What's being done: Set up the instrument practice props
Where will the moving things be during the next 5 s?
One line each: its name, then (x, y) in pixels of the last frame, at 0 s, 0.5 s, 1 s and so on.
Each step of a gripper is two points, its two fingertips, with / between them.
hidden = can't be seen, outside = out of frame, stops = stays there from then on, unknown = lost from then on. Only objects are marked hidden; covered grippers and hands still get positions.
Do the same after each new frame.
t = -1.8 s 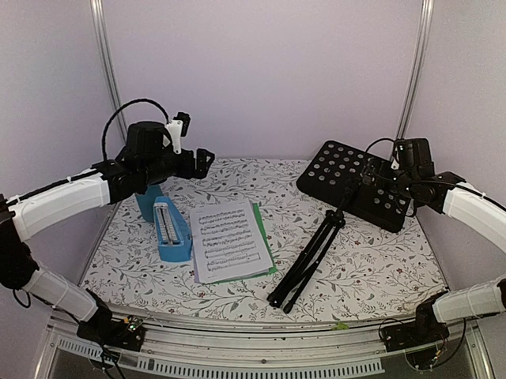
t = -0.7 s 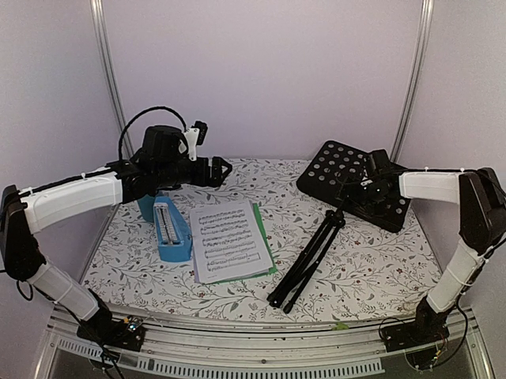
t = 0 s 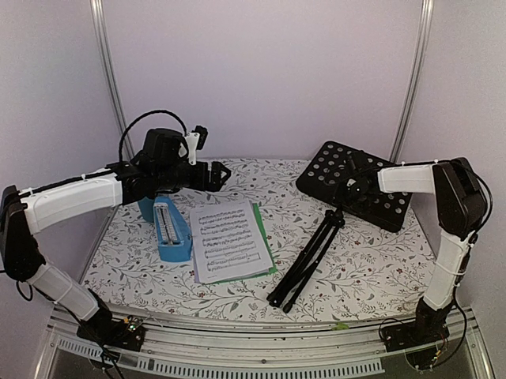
black music stand: (342, 207) (335, 190) (327, 174) (320, 140) (304, 116) (294, 87) (297, 79) (304, 84) (297, 84) stops
robot's left gripper: (202, 170)/(230, 174) (211, 174)/(237, 177) (227, 177)/(249, 175) (217, 102)/(233, 96) (231, 90)/(241, 86) (222, 49)/(224, 49) (226, 31)/(230, 32) (243, 66)/(244, 66) (235, 67)/(236, 67) stops
robot's right gripper: (334, 201)/(344, 207) (340, 202)/(346, 204) (326, 174)/(331, 175) (317, 143)/(322, 143) (303, 121)/(308, 120) (292, 103)/(297, 102) (296, 95)/(301, 93) (303, 105)/(308, 102) (302, 103)/(318, 96) (310, 120)/(330, 112) (327, 169)/(346, 163)

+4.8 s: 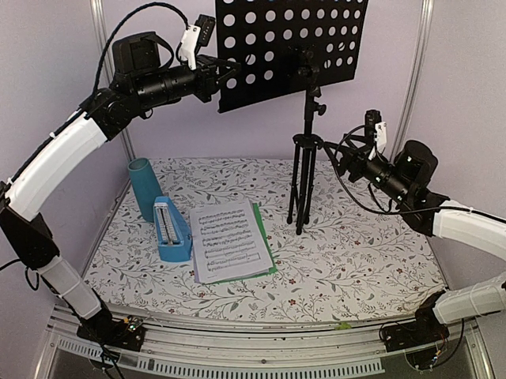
black music stand: (298, 84) (300, 85) (302, 85) (304, 86) (311, 87) (317, 87) (317, 84) stops
robot's left gripper: (238, 67)/(239, 67) (240, 67)/(240, 67) (241, 67)/(241, 67) (242, 66)/(243, 67) (248, 67)/(248, 67) (253, 65)/(254, 66) (258, 62)/(259, 63) stops
robot's right gripper: (325, 144)/(344, 137) (321, 189)/(340, 182) (312, 172)/(332, 166) (312, 171)/(333, 166) (322, 173)/(344, 167) (328, 171)/(349, 165) (328, 170)/(347, 165) (325, 165)/(342, 162) (329, 160)/(345, 158) (316, 187)/(329, 186) (305, 198)/(316, 199)

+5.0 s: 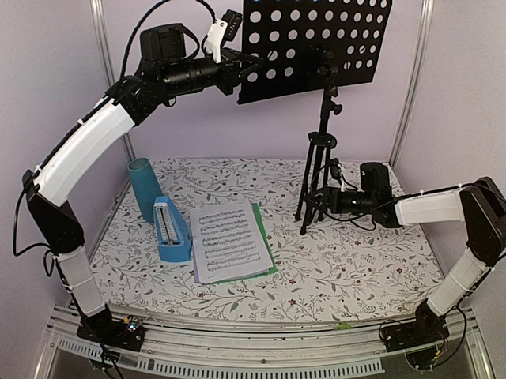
black music stand: (319, 84) (320, 84) (320, 84) (319, 83) (322, 84) (326, 87) (331, 90) (339, 94) stops
robot's left gripper: (260, 62)/(261, 63) (261, 61)/(262, 62) (262, 61)/(263, 62) (261, 61)/(262, 61) (262, 61)/(263, 62) (263, 63)/(263, 64) (264, 64)/(264, 65) (271, 67)/(272, 68) (274, 67)/(275, 68) (276, 65)/(277, 66) (278, 64)/(279, 65)
robot's right gripper: (305, 198)/(316, 199) (305, 203)/(312, 203) (304, 206)/(311, 207) (302, 208)/(306, 208) (309, 216)/(313, 216) (317, 224)/(321, 225) (327, 232)/(332, 232) (336, 239)/(341, 239) (340, 241)/(346, 241) (348, 244)/(361, 249) (354, 198)/(375, 203)

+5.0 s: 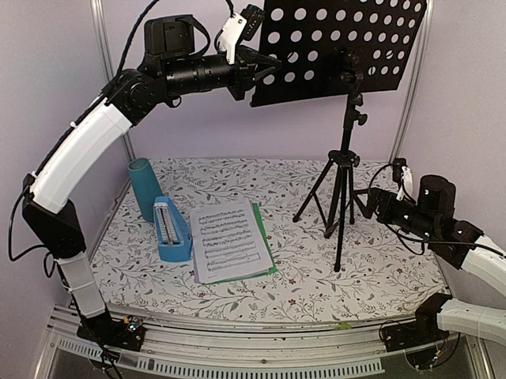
black music stand: (342, 95) (342, 95) (342, 95) (341, 95) (340, 94) (337, 92) (333, 89) (331, 89) (331, 90) (334, 90) (336, 90)
robot's left gripper: (278, 64)/(279, 65) (280, 64)/(281, 65) (281, 63)/(282, 64) (281, 63)/(282, 63) (268, 46)/(284, 60) (195, 18)/(226, 31) (178, 83)/(204, 91) (235, 140)/(257, 153) (280, 189)/(295, 205) (294, 194)/(305, 207) (308, 196)/(312, 201)
robot's right gripper: (354, 193)/(376, 198) (352, 154)/(376, 149) (333, 138)/(356, 128) (339, 131)/(348, 127) (340, 130)/(344, 128) (338, 128)/(342, 126) (331, 125)/(335, 124) (331, 126)/(335, 125) stops

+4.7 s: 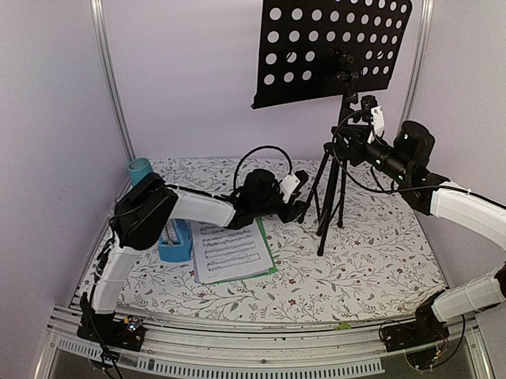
black music stand: (335, 91) (337, 90) (331, 88) (325, 86) (317, 83) (306, 80) (299, 79) (296, 77) (293, 76) (286, 76) (251, 69)
robot's left gripper: (300, 194)/(308, 205) (311, 198)/(312, 199) (305, 195)/(307, 197) (293, 187)/(295, 189) (281, 181)/(283, 183) (272, 178)/(274, 181) (268, 179)/(270, 181) (264, 178)/(266, 180) (261, 177)/(263, 180) (260, 178)/(262, 180) (225, 165)/(228, 167)
robot's right gripper: (333, 129)/(337, 127) (334, 129)/(338, 127) (333, 129)/(337, 127) (327, 126)/(331, 124) (317, 122)/(320, 120) (305, 116)/(309, 115) (300, 113)/(304, 112) (297, 111)/(301, 110) (295, 110)/(298, 109) (293, 111)/(297, 110) (292, 111)/(307, 105)

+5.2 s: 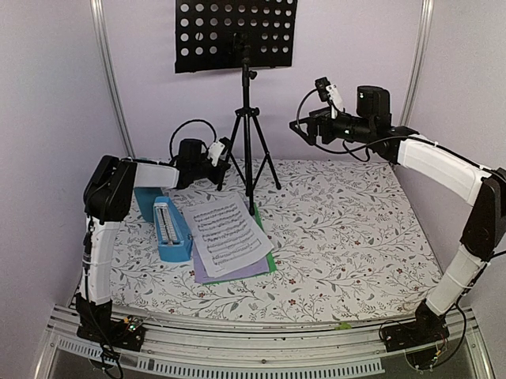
black music stand: (240, 66) (240, 66) (240, 66) (240, 66) (239, 67) (243, 68) (256, 72) (271, 75) (282, 77) stops
robot's left gripper: (225, 165)/(227, 167) (225, 165)/(227, 167) (225, 165)/(227, 167) (225, 165)/(227, 167) (225, 166)/(227, 167) (230, 167)/(232, 169) (240, 170)/(242, 172) (249, 171)/(251, 173) (256, 171)/(258, 173) stops
robot's right gripper: (291, 125)/(311, 115) (274, 135)/(292, 125) (241, 140)/(260, 135) (247, 141)/(261, 139) (250, 143)/(253, 143) (256, 149)/(259, 149) (271, 156)/(274, 155) (285, 159)/(288, 158) (293, 161)/(296, 160) stops

